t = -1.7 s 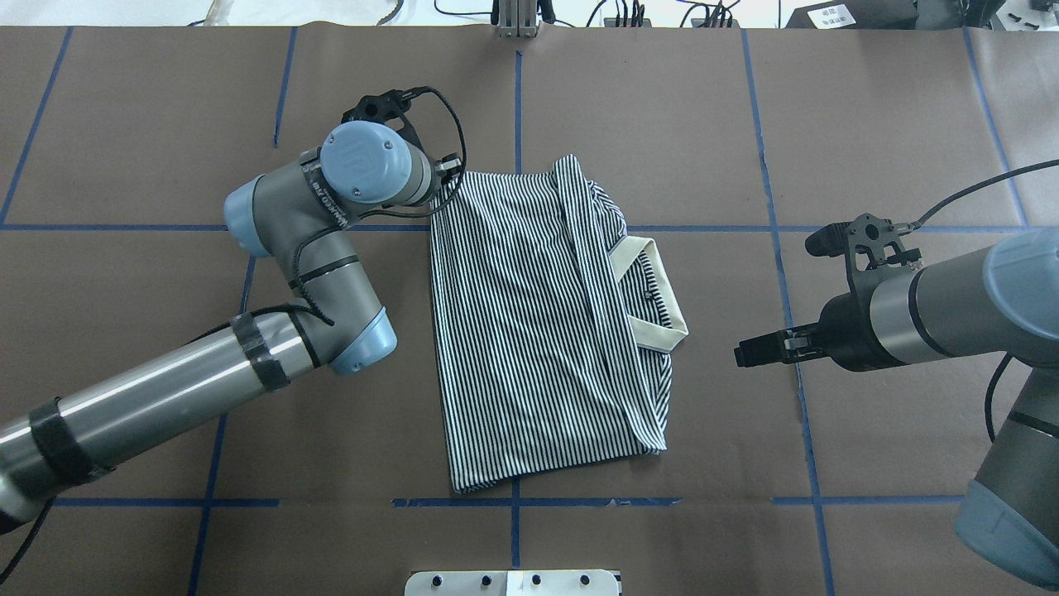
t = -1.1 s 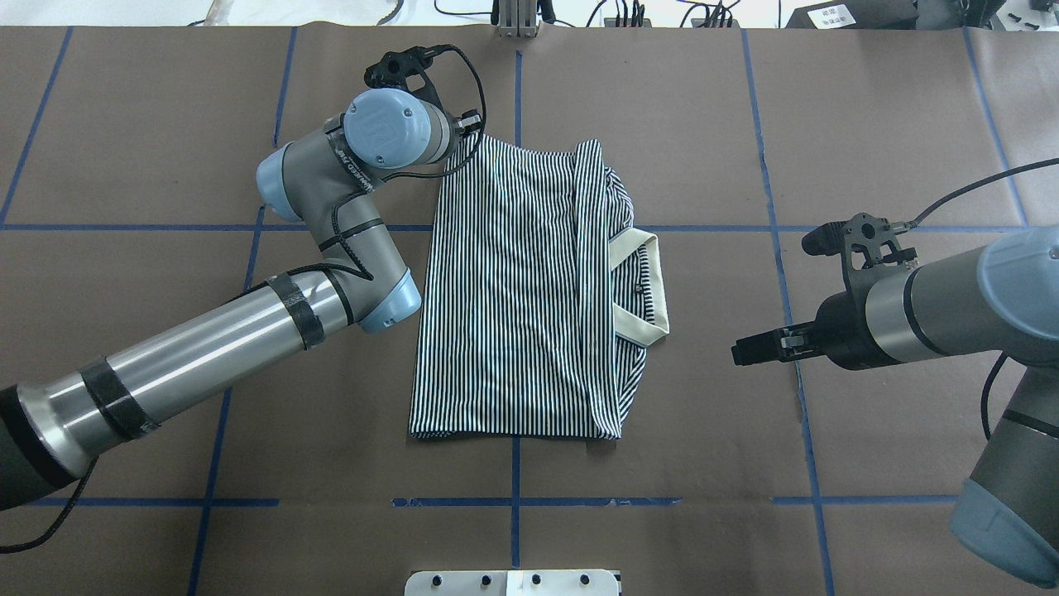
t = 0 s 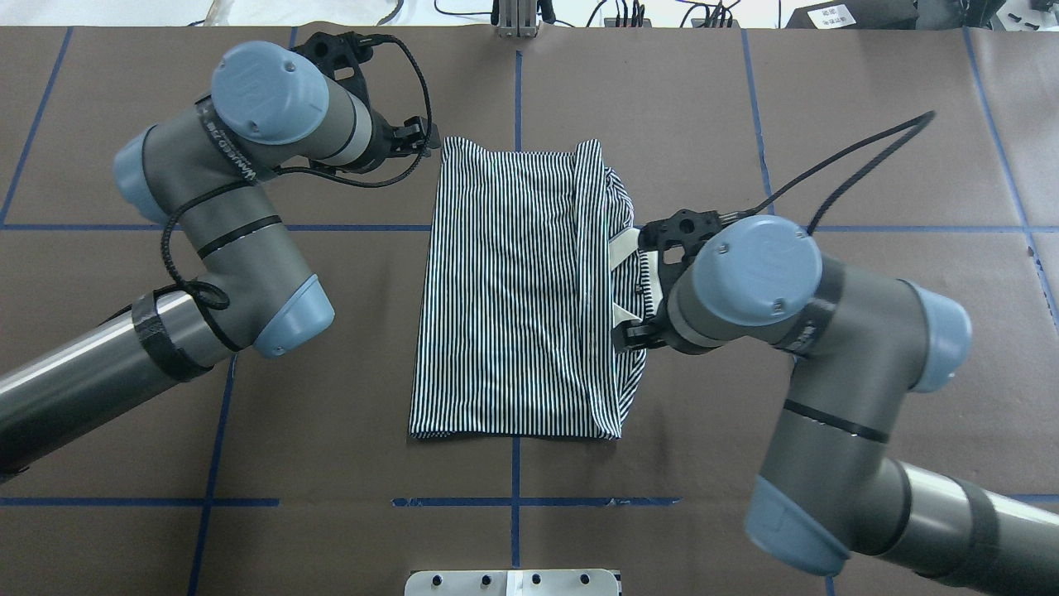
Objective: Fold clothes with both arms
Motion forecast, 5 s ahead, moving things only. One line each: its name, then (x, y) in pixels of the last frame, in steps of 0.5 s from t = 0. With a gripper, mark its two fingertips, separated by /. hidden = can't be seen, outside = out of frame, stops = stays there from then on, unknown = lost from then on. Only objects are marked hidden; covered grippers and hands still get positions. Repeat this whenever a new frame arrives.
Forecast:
robot's left gripper: (362, 167)/(423, 153) (325, 194)/(390, 184) stops
robot's right gripper: (633, 345)/(700, 332) (577, 384)/(640, 367) (576, 400)/(637, 384) (589, 406)/(650, 388) (599, 409)/(659, 391) (621, 404)/(682, 386) (670, 392)/(732, 373) (628, 349)/(691, 328) (578, 336)/(637, 316) (587, 348)/(644, 329) (597, 351)/(654, 330)

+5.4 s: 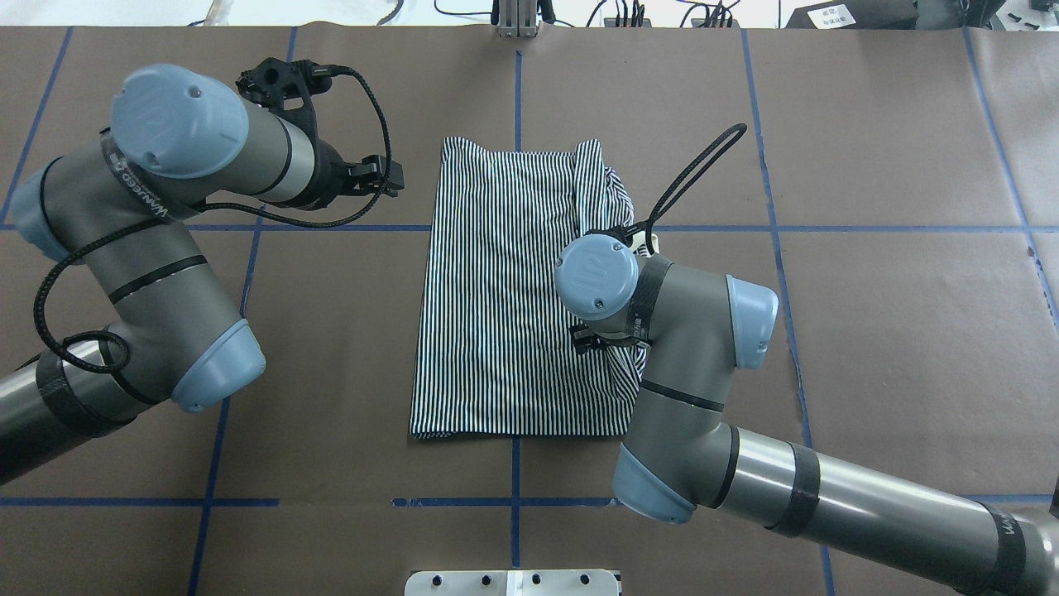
striped shirt with white collar: (529, 295) (531, 295) (559, 299) (577, 301) stops
robot's right gripper: (605, 344)/(663, 324) (621, 337)/(678, 317) (671, 326)/(729, 305) (678, 296)/(737, 273) (620, 255)/(676, 231) (612, 253)/(665, 229) (621, 248)/(673, 222) (655, 221)/(707, 194) (708, 173)/(762, 142) (614, 190)/(667, 163) (598, 215)/(649, 188)

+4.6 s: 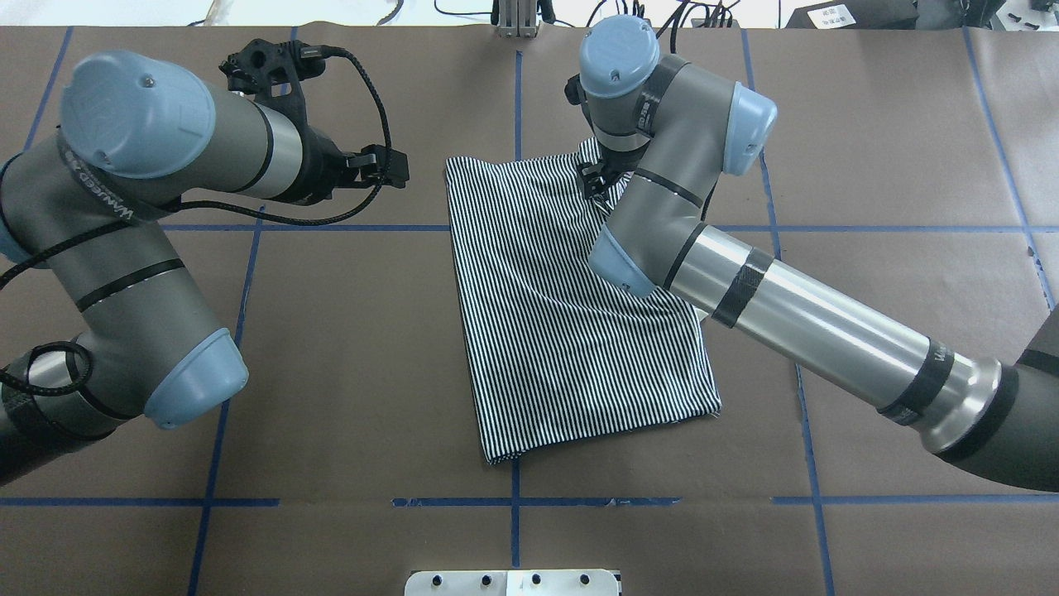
robot's left gripper: (333, 189)/(400, 179) (336, 187)/(403, 177) (337, 185)/(405, 175) (338, 184)/(407, 174) (340, 183)/(408, 173) (341, 182)/(410, 171) (340, 183)/(409, 172) (339, 183)/(408, 173) (340, 183)/(408, 173) (341, 182)/(409, 172) (351, 203)/(418, 187)
robot's right gripper: (608, 195)/(660, 168) (599, 216)/(649, 190) (606, 219)/(655, 192) (617, 208)/(666, 181) (653, 192)/(702, 163) (694, 163)/(743, 130) (633, 156)/(683, 125) (602, 170)/(651, 140) (609, 167)/(657, 138) (679, 137)/(725, 105) (687, 129)/(736, 101)

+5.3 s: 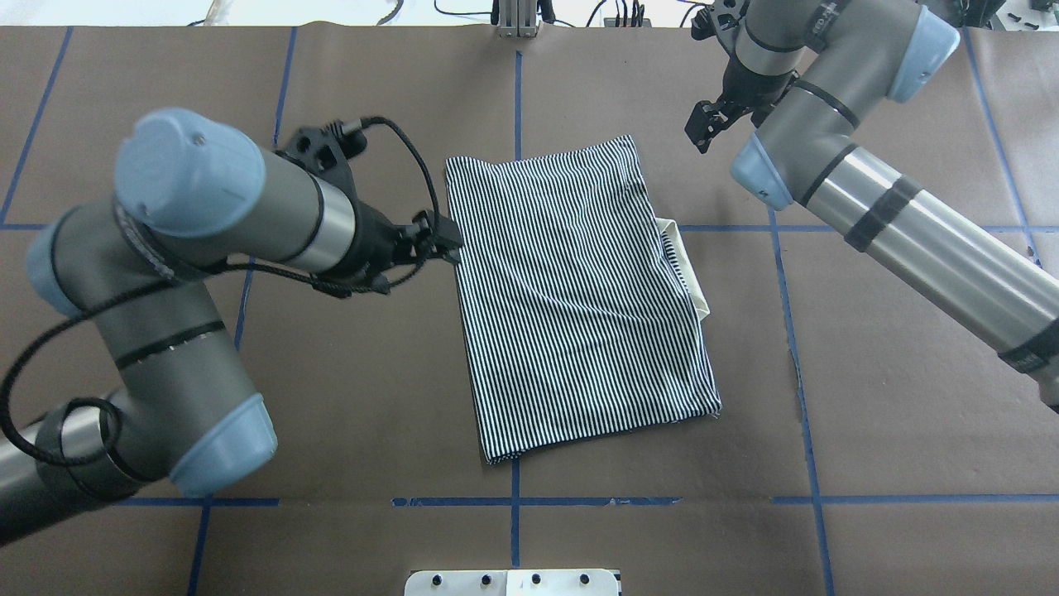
striped shirt with white collar: (577, 300) (577, 300) (577, 300) (577, 300) (577, 300) (577, 300) (577, 300) (575, 301) (567, 306) (558, 313) (557, 314)
robot's left gripper: (388, 281)/(453, 255) (457, 408)/(514, 371) (467, 428)/(519, 390) (466, 444)/(519, 406) (470, 461)/(522, 424) (472, 463)/(521, 428) (481, 457)/(514, 433) (499, 443)/(501, 442) (462, 446)/(463, 445) (448, 451)/(450, 450) (451, 455)/(453, 454)
robot's right gripper: (701, 149)/(753, 126) (732, 193)/(790, 184) (743, 207)/(803, 201) (744, 207)/(804, 202) (744, 207)/(804, 202) (744, 208)/(804, 202) (745, 208)/(805, 202) (745, 208)/(805, 203) (721, 222)/(784, 227) (651, 293)/(714, 319) (594, 371)/(646, 412)

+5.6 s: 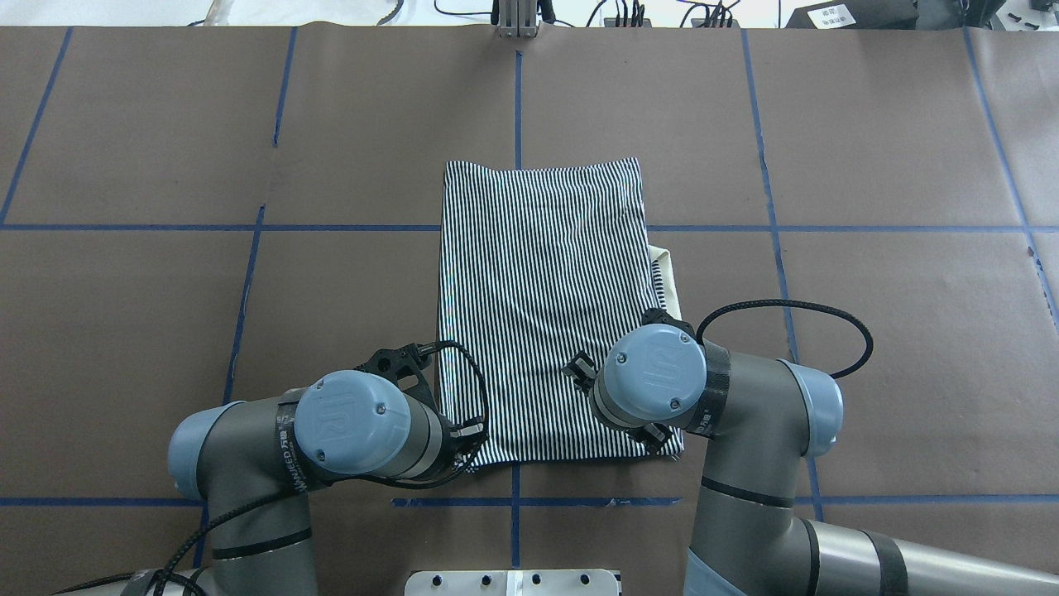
striped shirt with white collar: (556, 315) (556, 315) (556, 315) (556, 315) (554, 316) (553, 317) (552, 319) (549, 327) (540, 361) (534, 374) (534, 352)
robot's left gripper: (454, 455)/(456, 454) (457, 455)/(459, 454) (458, 454)/(460, 453) (458, 452)/(460, 451) (459, 451)/(461, 451) (460, 452)/(461, 451) (460, 452)/(462, 451) (459, 457)/(461, 456) (453, 509)/(455, 509) (447, 496)/(449, 495) (435, 377)/(437, 376)
robot's right gripper: (584, 386)/(631, 430) (597, 399)/(645, 442) (600, 408)/(643, 446) (600, 410)/(639, 445) (602, 414)/(631, 440) (607, 420)/(618, 430) (608, 422)/(612, 425) (604, 424)/(607, 427) (587, 463)/(592, 467) (587, 453)/(591, 456) (585, 356)/(590, 359)

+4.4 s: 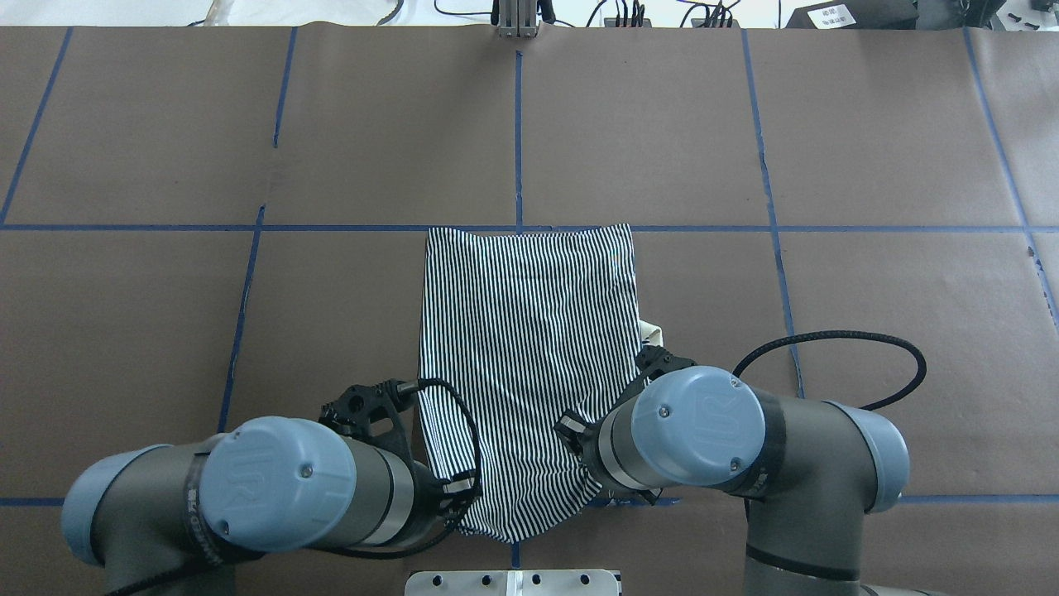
striped shirt with white collar: (534, 377) (534, 355) (533, 333) (533, 314) (535, 308) stops
robot's left gripper: (449, 508)/(451, 508) (434, 392)/(436, 391) (429, 323)/(431, 322) (426, 309)/(427, 308) (401, 234)/(421, 223) (325, 141)/(380, 117) (307, 151)/(365, 128) (271, 155)/(330, 136) (267, 158)/(327, 139) (268, 156)/(328, 136) (235, 124)/(298, 110)
robot's right gripper: (585, 463)/(590, 466) (589, 368)/(593, 371) (580, 302)/(584, 305) (561, 273)/(565, 275) (562, 210)/(575, 220) (561, 135)/(606, 167) (556, 159)/(607, 187) (539, 243)/(596, 258) (570, 241)/(627, 241) (638, 178)/(696, 169) (716, 122)/(778, 111)

